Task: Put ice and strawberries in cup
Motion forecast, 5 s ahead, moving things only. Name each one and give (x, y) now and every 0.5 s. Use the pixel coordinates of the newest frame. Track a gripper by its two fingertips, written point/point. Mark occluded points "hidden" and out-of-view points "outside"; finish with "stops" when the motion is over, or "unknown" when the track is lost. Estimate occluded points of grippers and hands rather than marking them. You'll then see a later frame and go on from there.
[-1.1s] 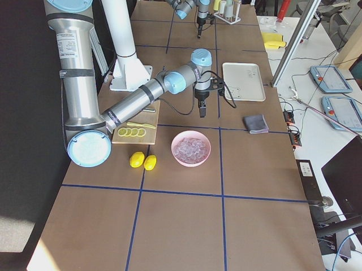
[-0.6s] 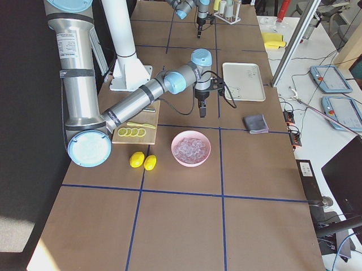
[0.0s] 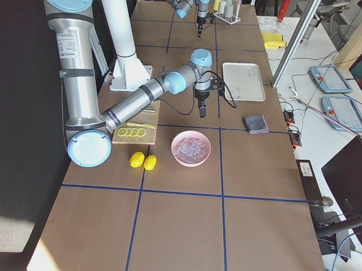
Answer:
left gripper: (199, 37)/(199, 36) (194, 46)/(194, 45) (190, 55)/(190, 54) (188, 61)/(188, 60) (189, 64)/(189, 63) (190, 67)/(190, 66) (191, 68)/(191, 66) (192, 66)/(192, 64) (195, 47)/(195, 45) (198, 32)/(198, 29) outside
right gripper: (203, 117)/(203, 116) (203, 118)/(203, 117) (203, 119)/(203, 118) (203, 120)/(203, 118) (203, 120)/(203, 119) (203, 121)/(203, 119) (203, 121)/(203, 119) (204, 120)/(203, 119) (215, 137)/(212, 135) (223, 158)/(220, 156) (223, 178)/(219, 176)

